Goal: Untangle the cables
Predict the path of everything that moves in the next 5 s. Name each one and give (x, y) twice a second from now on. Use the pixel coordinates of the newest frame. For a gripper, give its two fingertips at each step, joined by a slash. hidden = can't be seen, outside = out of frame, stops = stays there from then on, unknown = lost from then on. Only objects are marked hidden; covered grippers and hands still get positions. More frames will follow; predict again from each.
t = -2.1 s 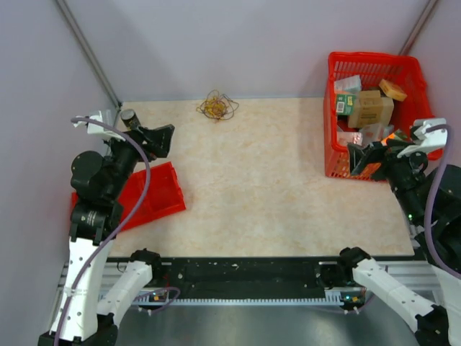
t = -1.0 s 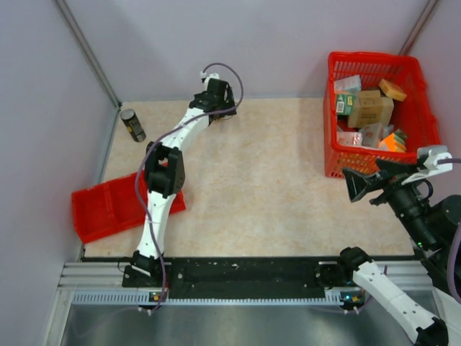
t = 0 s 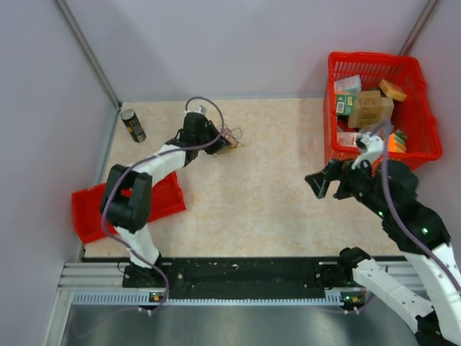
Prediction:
dark brown cable: (226, 139) (252, 194) (249, 209) (247, 209) (242, 200) (226, 178) (208, 172) (208, 180) (227, 202) (223, 200) (220, 198)
yellow cable: (225, 143) (250, 192) (249, 202) (249, 201) (250, 200) (257, 197) (267, 198) (277, 201) (288, 206) (290, 210) (290, 210)
tangle of yellow, purple and pink cables: (226, 141) (252, 194) (250, 206) (249, 205) (250, 204) (258, 201) (270, 201) (281, 203) (290, 208) stops
robot's left gripper: (229, 144)/(229, 144) (233, 211)/(248, 212) (225, 205)/(238, 204) (226, 199)/(229, 199) (230, 185)/(230, 185) (179, 138)/(179, 138) (110, 119)/(110, 119) (108, 119)/(108, 119) (178, 149)/(178, 149) (162, 149)/(162, 149) (152, 159)/(152, 159)
robot's right gripper: (306, 176)/(331, 171) (283, 204)/(301, 201) (258, 220)/(273, 215) (248, 213)/(261, 210) (250, 209)/(257, 209) (271, 202)/(272, 202) (285, 203)/(286, 203) (307, 203)/(307, 203) (298, 199)/(317, 204) (243, 215)/(258, 200) (238, 210)/(238, 210)

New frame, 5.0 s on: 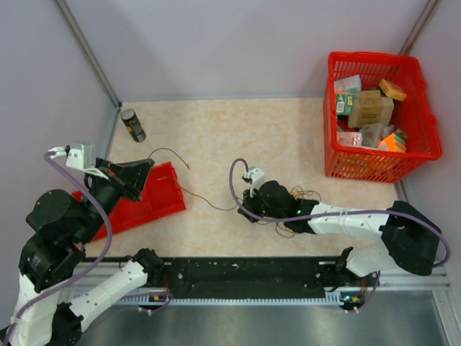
dark brown cable: (220, 198) (246, 192) (258, 189) (253, 187) (221, 201) (230, 225) (230, 227) (237, 233) (246, 240) (248, 244) hidden
yellow cable: (290, 210) (282, 207) (279, 206) (279, 207) (279, 209) (279, 209) (279, 209) (283, 205) (289, 200) stops
tangle of yellow, purple and pink cables: (292, 210) (285, 209) (283, 208) (283, 209) (282, 210) (282, 210) (282, 210) (285, 207) (289, 202) stops
robot's left gripper: (152, 159)/(152, 159) (190, 191)/(190, 191) (222, 186)/(222, 186) (217, 184)/(217, 184) (187, 193)/(187, 193) (197, 204)/(197, 204) (190, 198)/(190, 198) (220, 216)/(220, 217) (244, 237)/(244, 237) (251, 232)/(269, 248) (258, 233)/(274, 245)
robot's right gripper: (238, 210)/(238, 210) (245, 148)/(245, 148) (251, 138)/(251, 138) (240, 133)/(240, 133) (204, 176)/(204, 176) (224, 218)/(227, 217) (227, 212)/(241, 208) (273, 213)/(281, 216) (272, 206)/(280, 209) stops

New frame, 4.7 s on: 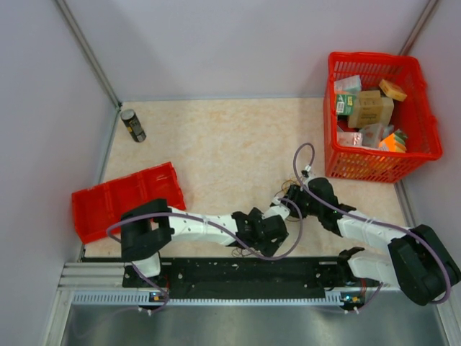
dark brown cable: (247, 245) hidden hidden (220, 215) (220, 217) (219, 217) (220, 214) (222, 209) hidden hidden (162, 178)
robot's left gripper: (251, 233)/(270, 248) (267, 236)/(269, 238) (242, 214)/(242, 214) (235, 203)/(235, 203) (216, 202)/(240, 211) (211, 212)/(236, 217) (225, 207)/(237, 208) (227, 207)/(227, 207) (208, 182)/(208, 182) (170, 167)/(170, 167) (165, 175)/(165, 175)

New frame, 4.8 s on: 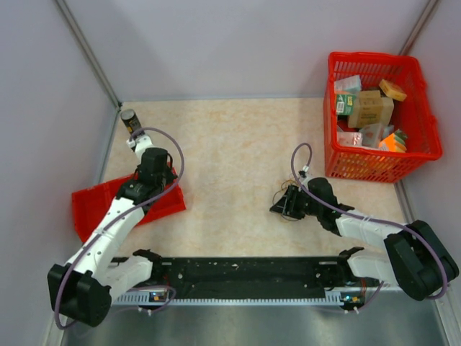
dark brown cable: (162, 177) (162, 182) (162, 187) (162, 190) (162, 191) (163, 192) (163, 192) (163, 192) (163, 192) (163, 192) hidden
yellow cable: (290, 198) (290, 198) (290, 198) (292, 198) (295, 196) (297, 195) (295, 195) (293, 195) (245, 187) (195, 178) (201, 182)
robot's left gripper: (167, 172)/(167, 172) (171, 180)/(171, 180) (160, 183)/(168, 174) (177, 176)/(190, 169) (251, 213)/(261, 216) (281, 210)/(286, 211) (272, 210)/(284, 215) (279, 210)/(279, 210) (234, 177)/(234, 177) (120, 161)/(120, 161) (173, 171)/(173, 171)
robot's right gripper: (271, 208)/(277, 210) (270, 208)/(277, 210) (270, 209)/(277, 211) (267, 209)/(278, 210) (301, 201)/(314, 207) (300, 212)/(306, 216) (294, 211)/(302, 215) (294, 213)/(299, 215) (296, 215)/(296, 215) (304, 211)/(304, 211) (318, 208)/(325, 213)

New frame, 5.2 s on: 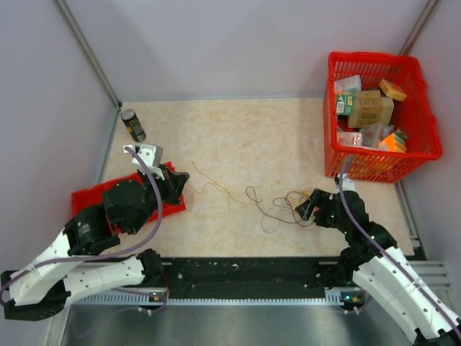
yellow cable: (215, 187) (216, 188) (218, 189) (207, 191) hidden hidden hidden hidden (220, 207) (212, 222) (165, 196)
robot's left gripper: (188, 174)/(188, 174) (188, 173)/(188, 173) (192, 177)/(192, 177) (174, 178)/(174, 178) (222, 203)/(222, 203) (228, 212)/(228, 212) (215, 207)/(223, 210) (228, 202)/(248, 212) (233, 203)/(248, 215) (236, 207)/(236, 207) (157, 168)/(157, 168)
robot's right gripper: (297, 208)/(313, 213) (257, 196)/(273, 201) (242, 183)/(248, 189) (286, 178)/(286, 178) (296, 179)/(296, 179) stops

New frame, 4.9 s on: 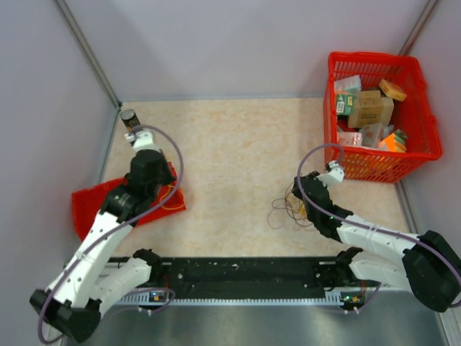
yellow cable: (169, 196) (142, 195) hidden hidden hidden hidden (128, 197) stops
tangle of yellow, purple and pink cables: (294, 208) (294, 208) (294, 208) (294, 208) (294, 209) (295, 210) (296, 211) (298, 207) (300, 208) stops
robot's left gripper: (169, 168)/(169, 168) (113, 167)/(113, 167) (113, 173)/(113, 173) (122, 194)/(122, 194) (119, 206)/(128, 188) (160, 173)/(173, 167) (219, 207)/(230, 209) (264, 204)/(275, 208) (295, 209)/(301, 214) (305, 211)/(310, 217) (301, 211)/(301, 211)
robot's right gripper: (297, 177)/(297, 177) (297, 178)/(297, 178) (298, 178)/(298, 178) (298, 179)/(298, 179) (297, 179)/(297, 179) (266, 178)/(266, 178) (234, 195)/(245, 193) (298, 201)/(315, 209) (324, 212)/(333, 221) (332, 207)/(340, 217) (318, 210)/(326, 218)

